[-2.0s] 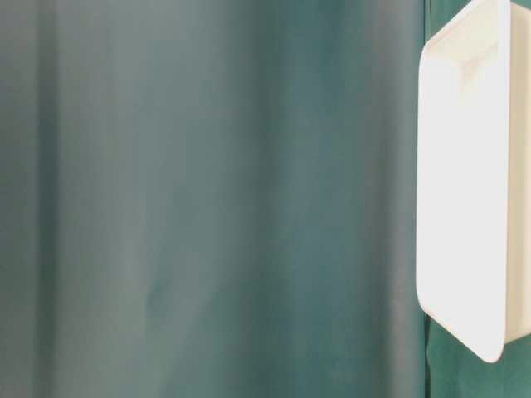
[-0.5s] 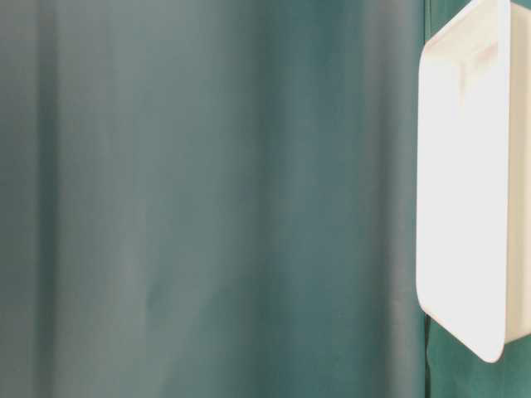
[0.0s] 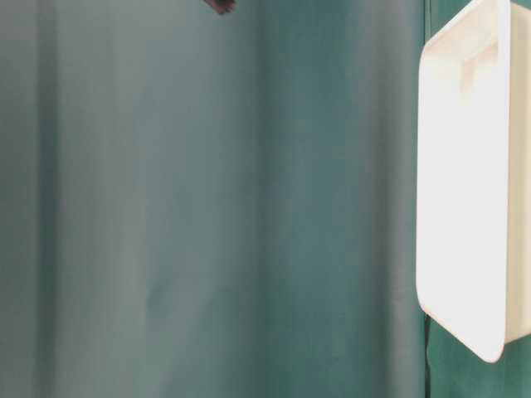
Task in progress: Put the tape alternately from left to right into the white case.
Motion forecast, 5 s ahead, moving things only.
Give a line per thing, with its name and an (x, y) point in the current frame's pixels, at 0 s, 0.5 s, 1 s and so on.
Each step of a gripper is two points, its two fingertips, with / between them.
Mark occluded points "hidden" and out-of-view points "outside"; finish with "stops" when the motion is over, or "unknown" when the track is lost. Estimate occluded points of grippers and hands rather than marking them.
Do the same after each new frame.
robot's right gripper: outside/(233, 12) (300, 9)/(301, 40) (341, 21)/(335, 49) (396, 10)/(382, 41) (465, 7)/(436, 39) (475, 27)/(443, 63) (500, 142)/(460, 156) outside/(496, 214) outside outside outside

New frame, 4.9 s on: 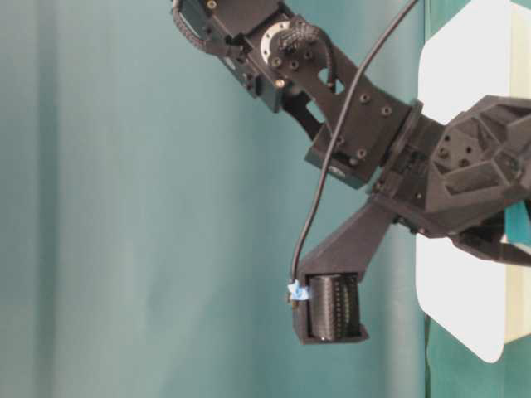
white tape roll: hidden hidden hidden (523, 255) (506, 224) (478, 170) (449, 116) (449, 101) (462, 92) (498, 91) (499, 91)
robot's right gripper: outside outside outside outside (525, 280)/(505, 273) (472, 208)/(460, 202) (448, 144)/(439, 138) (449, 109)/(440, 103) (448, 112)/(439, 106) (455, 116)/(432, 99) (426, 122)/(407, 107)

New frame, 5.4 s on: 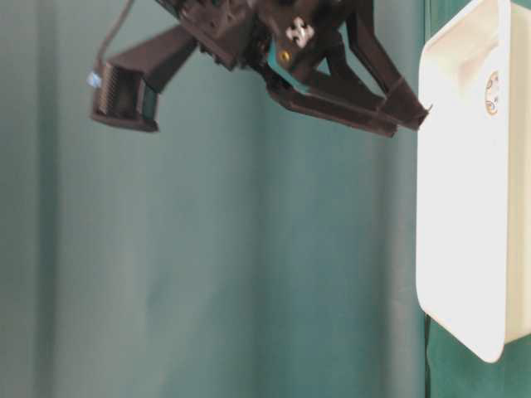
robot's right gripper: (397, 131)/(380, 131) (381, 95)/(369, 112) (357, 89)/(351, 108) (359, 87)/(352, 107) (366, 81)/(358, 103) (371, 79)/(361, 101) (376, 80)/(366, 102) stops

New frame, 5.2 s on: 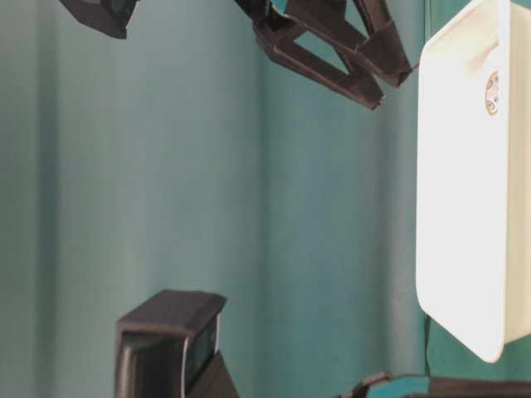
red tape roll: hidden (512, 320) (454, 246) (444, 202) (462, 188) (489, 184) stops
robot's left gripper: outside (482, 314)/(485, 315) (406, 235)/(408, 235) (413, 197)/(415, 196) (411, 192)/(420, 189) (401, 194)/(432, 185) (381, 191)/(410, 183) (377, 223)/(410, 230) (426, 298)/(474, 344) (487, 380)/outside (491, 381)/outside
robot's right gripper: (376, 80)/(365, 102) (376, 78)/(366, 102) (377, 78)/(366, 102) (379, 76)/(368, 100) (382, 74)/(370, 99) (386, 72)/(373, 97) (384, 73)/(372, 98) (383, 73)/(371, 98) (384, 73)/(371, 98) (395, 74)/(380, 98) (396, 73)/(381, 98)

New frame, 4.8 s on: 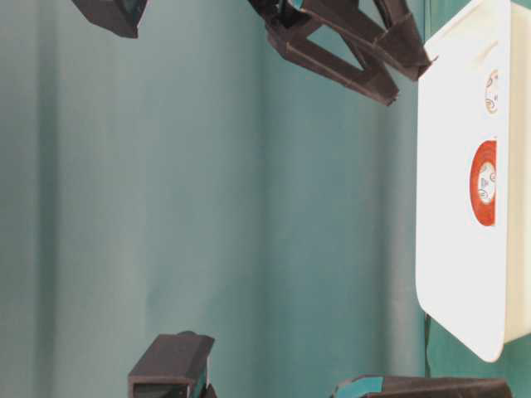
blue tape roll: hidden hidden hidden hidden hidden hidden hidden hidden hidden (529, 2) (515, 15)
robot's left gripper: (492, 384)/outside (491, 381)/outside (491, 381)/outside (491, 381)/outside (492, 381)/outside (502, 380)/outside stops
robot's right gripper: (396, 73)/(381, 98) (395, 73)/(381, 98) (412, 45)/(393, 86) outside outside outside outside outside outside outside (492, 14)/(485, 16)

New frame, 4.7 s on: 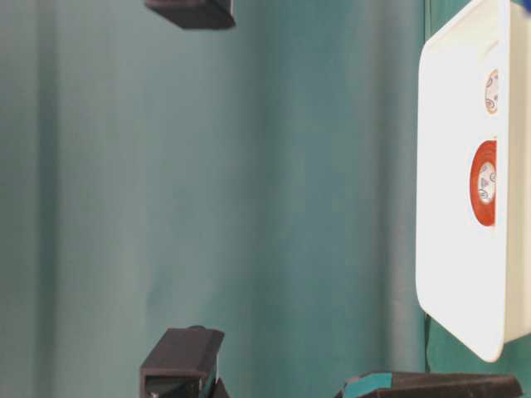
blue tape roll: (529, 2) (505, 23) (471, 38) (427, 59) (422, 82) (431, 90) (454, 91) (471, 92) stops
robot's right gripper: outside (474, 32)/(468, 31) (443, 49)/(437, 45) (394, 72)/(390, 63) (392, 93)/(388, 84) (407, 97)/(402, 87) (410, 104)/(399, 82) (413, 108)/(397, 79) (414, 114)/(398, 86) (428, 114)/(406, 97) (449, 96)/(421, 95)

